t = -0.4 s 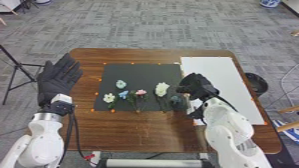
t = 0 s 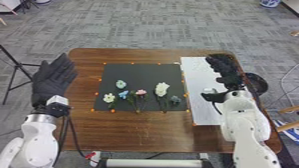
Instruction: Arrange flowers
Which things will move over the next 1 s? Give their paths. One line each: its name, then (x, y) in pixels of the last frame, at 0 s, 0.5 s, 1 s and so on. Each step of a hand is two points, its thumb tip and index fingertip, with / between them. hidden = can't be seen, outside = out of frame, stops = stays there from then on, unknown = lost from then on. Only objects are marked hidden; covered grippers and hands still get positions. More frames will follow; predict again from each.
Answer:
left robot hand: (45, 61)/(64, 53) (34, 70)/(55, 61) (28, 71)/(49, 61)
right robot hand: (217, 79)/(206, 58) (223, 62)/(217, 38) (224, 64)/(217, 39)

